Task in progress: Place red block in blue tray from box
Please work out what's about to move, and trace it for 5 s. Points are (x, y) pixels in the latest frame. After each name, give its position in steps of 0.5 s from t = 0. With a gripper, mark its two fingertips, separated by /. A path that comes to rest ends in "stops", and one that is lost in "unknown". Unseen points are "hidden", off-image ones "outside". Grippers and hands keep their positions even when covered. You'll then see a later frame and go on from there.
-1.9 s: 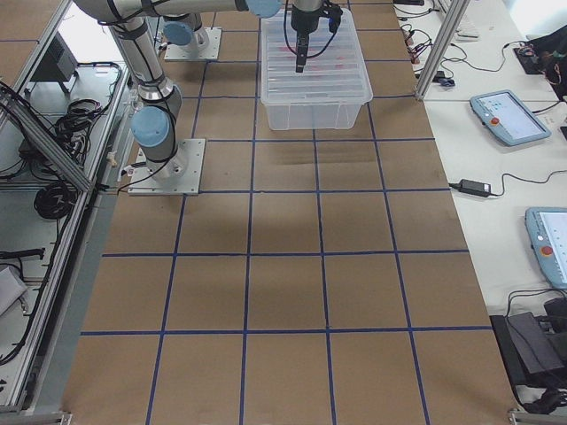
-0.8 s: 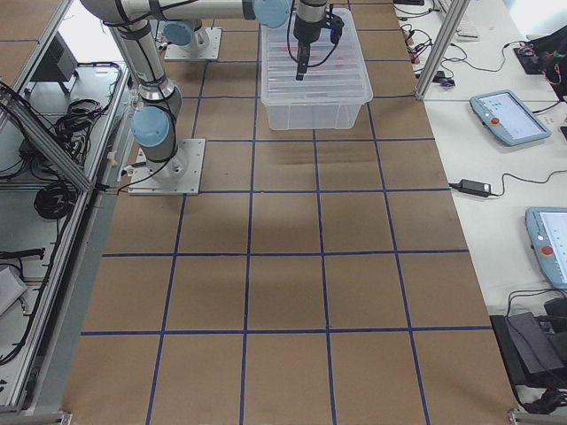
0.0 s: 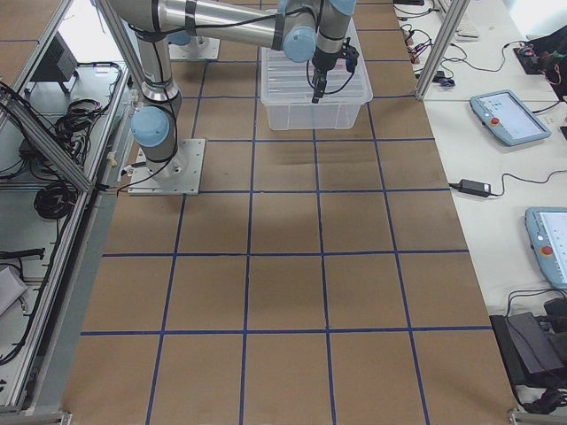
clear plastic box lid: (313, 53) (313, 53) (313, 53) (313, 58) (314, 67) (315, 75) (315, 82) (314, 87) stops
robot's left gripper: outside outside outside outside outside outside outside (316, 1)/(317, 13) (313, 23)/(314, 35) (311, 28)/(312, 40) (310, 35)/(311, 47)
robot's right gripper: (315, 83)/(314, 101) (320, 91)/(320, 108) (324, 98)/(324, 115) (325, 105)/(324, 123) (327, 116)/(325, 134) (328, 126)/(327, 145) (327, 137)/(328, 157) (327, 143)/(328, 164) (326, 146)/(327, 166) (329, 140)/(331, 160) (324, 120)/(325, 141)

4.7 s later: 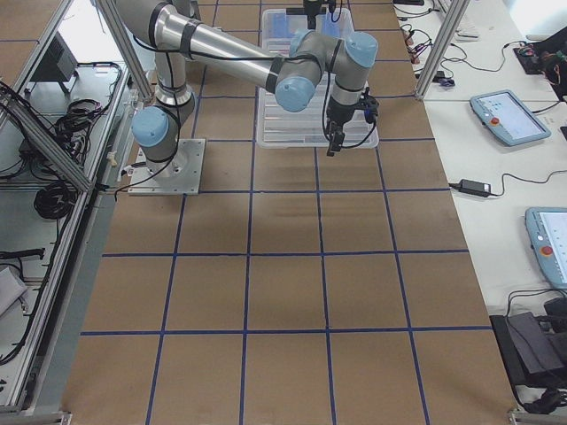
robot's left gripper: (310, 30)/(311, 42) (309, 38)/(310, 50) (309, 44)/(308, 56) (310, 47)/(309, 58) (309, 49)/(309, 59) (312, 51)/(312, 55) (316, 39)/(316, 43) (315, 16)/(315, 20) outside outside outside
robot's right gripper: (328, 135)/(330, 155) (321, 111)/(321, 132) (320, 103)/(320, 124) (319, 103)/(319, 124) (317, 103)/(317, 125) (316, 103)/(316, 124) (316, 102)/(316, 123) (316, 102)/(316, 123) (314, 104)/(314, 125) stops

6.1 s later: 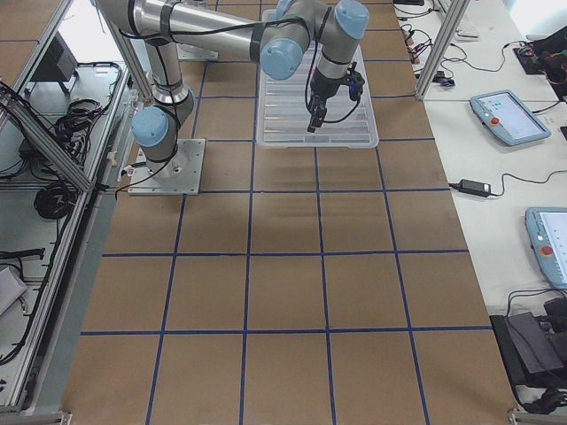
clear plastic box lid: (314, 90) (314, 90) (314, 90) (314, 90) (314, 90) (314, 90) (314, 81) (314, 73) (313, 67) (312, 61) (312, 56)
robot's left gripper: (308, 13)/(308, 17) (311, 2)/(310, 11) outside outside outside outside outside outside stops
robot's right gripper: (311, 110)/(311, 131) (317, 113)/(317, 133) (321, 118)/(321, 139) (324, 142)/(321, 163) (319, 153)/(316, 174) (316, 153)/(314, 173) (317, 143)/(316, 164) (319, 129)/(318, 147) (317, 115)/(317, 132) (316, 112)/(316, 128) (316, 109)/(316, 126)

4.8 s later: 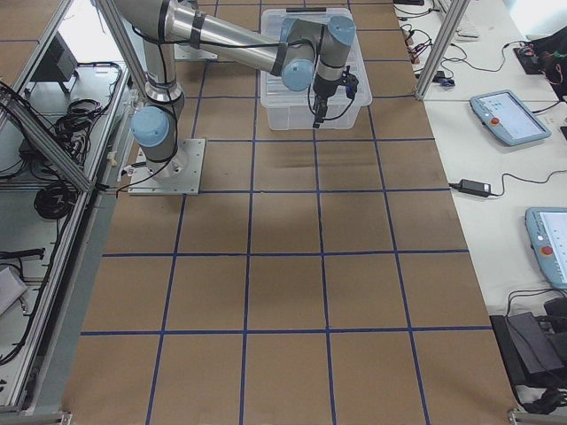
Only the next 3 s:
robot's right gripper: (316, 110)/(316, 127) (316, 108)/(316, 126) (316, 107)/(316, 125) (316, 107)/(316, 125) (316, 107)/(316, 124) (322, 91)/(321, 109) (307, 69)/(302, 88)

